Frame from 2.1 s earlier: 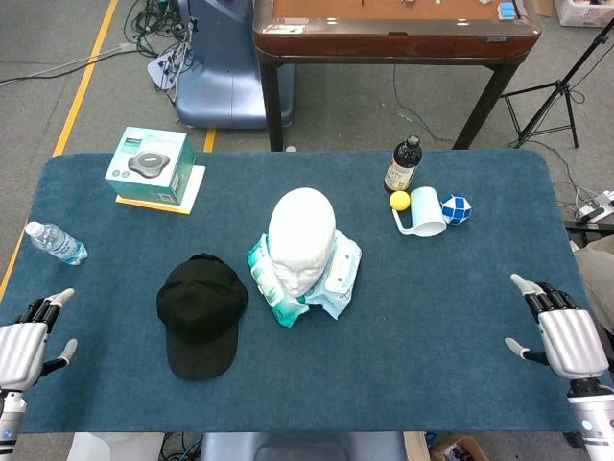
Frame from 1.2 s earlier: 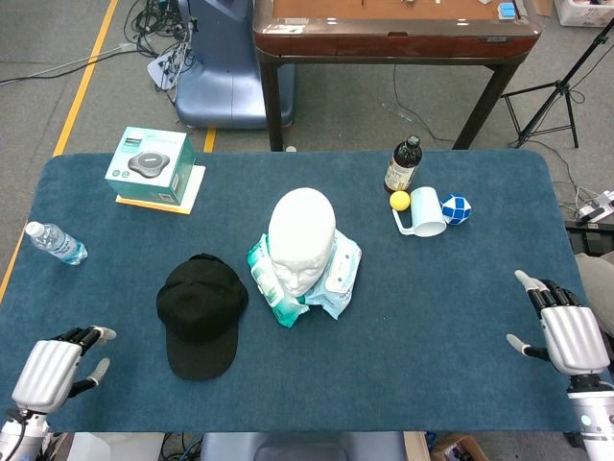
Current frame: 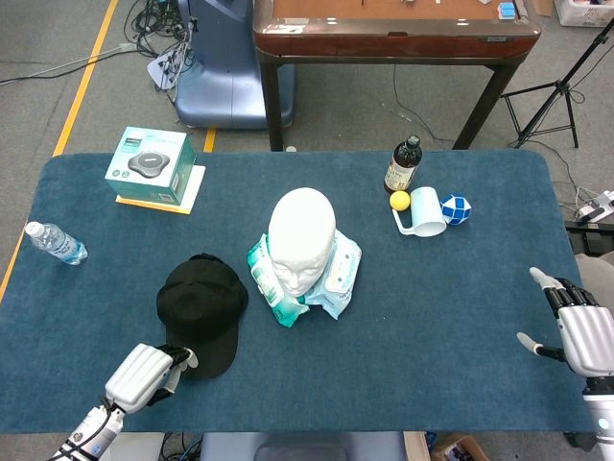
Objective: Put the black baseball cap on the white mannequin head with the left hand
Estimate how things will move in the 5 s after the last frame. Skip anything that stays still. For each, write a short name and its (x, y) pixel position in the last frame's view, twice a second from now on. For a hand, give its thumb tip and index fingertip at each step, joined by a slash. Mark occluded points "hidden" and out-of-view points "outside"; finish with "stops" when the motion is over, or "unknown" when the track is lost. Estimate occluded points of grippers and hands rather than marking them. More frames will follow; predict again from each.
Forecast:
black baseball cap: (201, 313) (201, 313) (199, 310) (188, 290) (183, 284) (189, 287) (189, 287) (189, 287) (189, 287) (188, 286) (183, 278)
left robot hand: (180, 368)/(195, 366) (197, 363)/(211, 363) (199, 341)/(210, 340) (178, 317)/(191, 310) (167, 320)/(179, 308) (177, 349)/(186, 315) (182, 354)/(193, 316) (188, 355)/(198, 317) (192, 354)/(201, 318) (193, 348)/(201, 314) (190, 338)/(192, 305)
right robot hand: (518, 334)/(531, 269) (521, 333)/(535, 268) (523, 333)/(537, 267) (522, 332)/(536, 267) (522, 332)/(536, 267) (522, 332)/(536, 267) (524, 333)/(539, 267) stops

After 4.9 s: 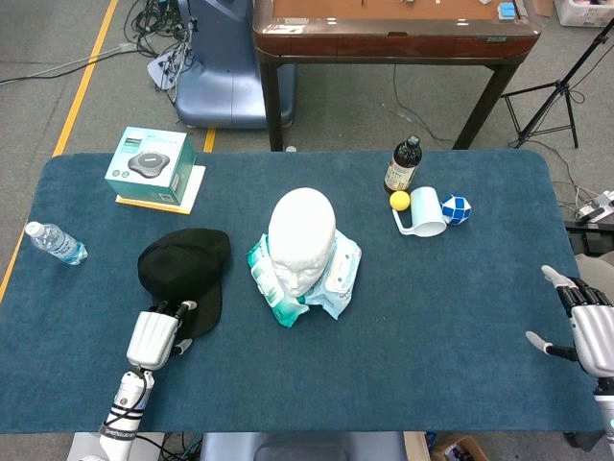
black baseball cap: (184, 279) (175, 265) (171, 256) (170, 252) (163, 240) (153, 217) (190, 200) (279, 216) (305, 227) (301, 240) (292, 245)
left robot hand: (191, 341)/(195, 306) (181, 319)/(177, 296) (175, 306)/(167, 292) (170, 299)/(162, 292) (160, 288)/(154, 285) (149, 274)/(144, 271) (174, 271)/(172, 269) (241, 276)/(250, 281) (268, 284)/(279, 286) (260, 285)/(271, 286) (245, 284)/(257, 274)
right robot hand: (527, 332)/(543, 267) (527, 334)/(543, 268) (527, 334)/(544, 268) (528, 334)/(545, 268) (529, 335)/(546, 268) (530, 335)/(547, 269) (531, 336)/(549, 269) (536, 334)/(557, 267) (542, 332)/(565, 265) stops

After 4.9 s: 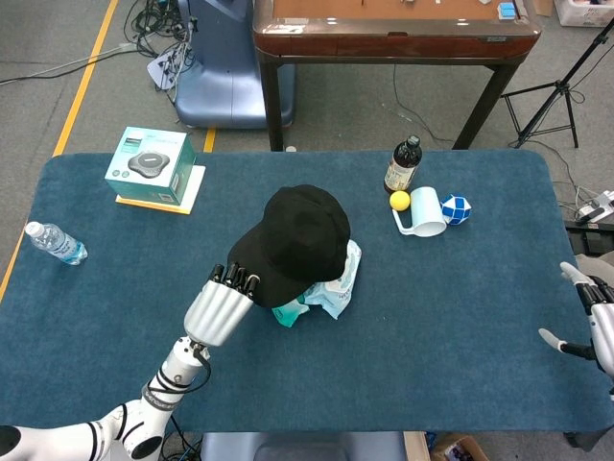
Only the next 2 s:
left robot hand: (248, 282)/(258, 279) (236, 288)/(250, 254) (199, 292)/(215, 251) (149, 325)/(155, 288) (119, 345)/(119, 311)
right robot hand: (540, 330)/(561, 263) (537, 330)/(558, 264) (535, 331)/(555, 265) (523, 333)/(539, 267) (516, 334)/(529, 269)

